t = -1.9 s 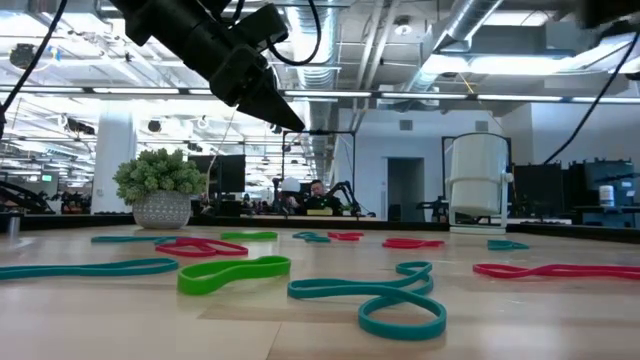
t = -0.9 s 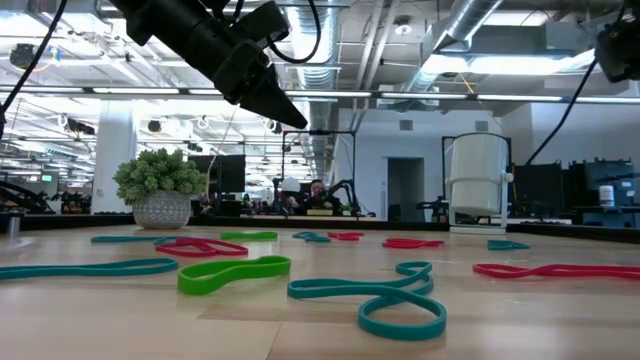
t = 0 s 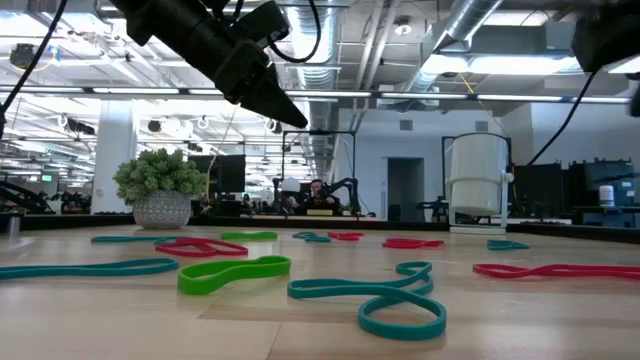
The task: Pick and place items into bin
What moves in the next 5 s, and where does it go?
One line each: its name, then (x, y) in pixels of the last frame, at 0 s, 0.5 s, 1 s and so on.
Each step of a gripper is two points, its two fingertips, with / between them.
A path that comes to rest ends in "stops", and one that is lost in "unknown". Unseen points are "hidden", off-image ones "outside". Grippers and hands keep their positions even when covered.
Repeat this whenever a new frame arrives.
red rubber band: (412, 243) (412, 243) (412, 243) (412, 243) (412, 243) (412, 243) (411, 243) (412, 242) (423, 215) (620, 104) hidden
robot's left gripper: (308, 123)/(308, 124) (325, 84)/(328, 84) (235, 26)/(236, 27) (219, 66)/(219, 60) (224, 80)/(225, 74) (223, 85)/(224, 79) (223, 85)/(223, 80) stops
robot's right gripper: outside (531, 59)/(525, 65) (517, 22)/(514, 28) (473, 116)/(471, 119) (432, 185)/(430, 186) (429, 234)/(426, 234) (435, 249)/(433, 249) (434, 252)/(434, 252) (433, 190)/(433, 190) (634, 63)/(634, 63) outside

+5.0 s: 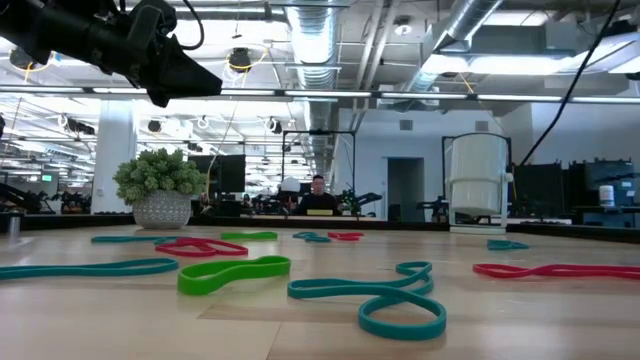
robot's right gripper: outside outside outside outside outside (572, 194)/(566, 197) (612, 259)/(601, 261) (628, 265)/(614, 266) (610, 255)/(598, 254) (617, 276)/(610, 275) outside

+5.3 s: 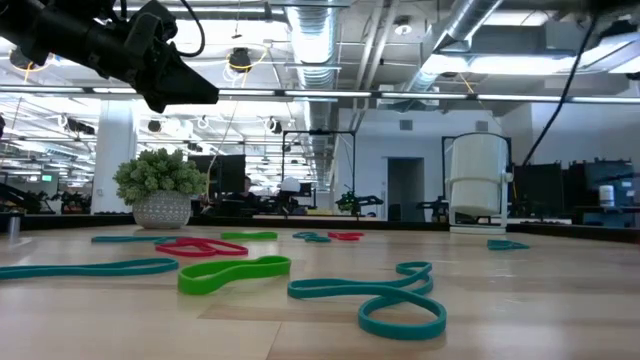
red rubber band: (201, 247) (201, 247) (201, 247) (201, 247) (201, 247) (201, 247) (201, 247) (201, 247) (204, 244) (262, 205) (303, 187)
robot's left gripper: (218, 99)/(219, 94) (217, 100)/(218, 95) (217, 100)/(218, 95) (217, 100)/(218, 95) (217, 100)/(218, 95) (203, 125)/(202, 119) (193, 168)/(182, 163) (208, 208)/(194, 205) (228, 263)/(218, 265) (296, 190)/(296, 190) (330, 161)/(330, 161)
robot's right gripper: outside outside outside outside (554, 18)/(547, 23) (489, 66)/(490, 71) (430, 131)/(435, 133) (419, 129)/(424, 130) (418, 128)/(424, 128) (383, 111)/(386, 116) (347, 120)/(349, 127)

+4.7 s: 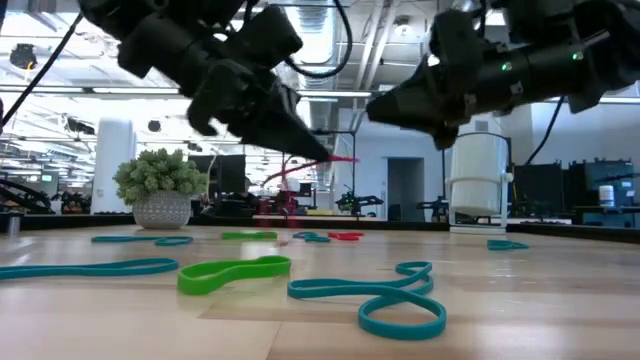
red rubber band: (299, 181) (305, 190) (312, 191) (315, 190) (315, 190) (316, 191) (556, 158) hidden hidden hidden hidden
robot's left gripper: (330, 159)/(330, 159) (327, 165)/(327, 165) (335, 155)/(335, 155) (337, 152)/(337, 152) (337, 151)/(337, 152) (336, 148)/(335, 153) (327, 146)/(329, 154) stops
robot's right gripper: (367, 111)/(368, 117) (341, 141)/(343, 148) (338, 158)/(343, 163) (339, 159)/(342, 162) (341, 161)/(341, 161) (344, 146)/(344, 147) (529, 67)/(529, 67) outside outside outside outside

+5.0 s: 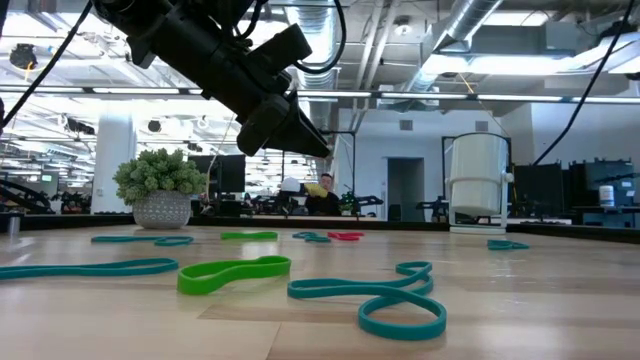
robot's left gripper: (326, 145)/(328, 153) (326, 145)/(328, 153) (326, 145)/(328, 154) (326, 145)/(328, 154) (322, 118)/(327, 125) (263, 53)/(265, 54) (264, 110)/(266, 107) (262, 135)/(265, 134) (261, 136)/(264, 135) (258, 140)/(261, 139) (258, 141)/(260, 140)
robot's right gripper: outside outside outside outside outside (520, 55)/(513, 60) (421, 128)/(424, 130) (375, 211)/(378, 211) (329, 228)/(332, 228) (339, 237)/(343, 236) (337, 236)/(338, 236)

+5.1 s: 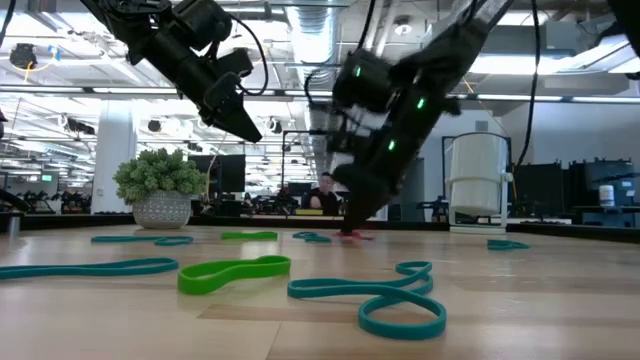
red rubber band: (353, 235) (556, 202) hidden hidden hidden hidden hidden hidden hidden hidden hidden
teal rubber band: (507, 245) (507, 245) (507, 245) (507, 245) (507, 245) (507, 245) (507, 245) (507, 245) (507, 245) (506, 244) (483, 245)
robot's right gripper: (344, 229)/(344, 229) (514, 102)/(514, 102) outside outside outside outside (578, 96)/(577, 100) (485, 174)/(484, 176) (483, 187)/(483, 189) (507, 249)/(506, 249) (490, 254)/(489, 255)

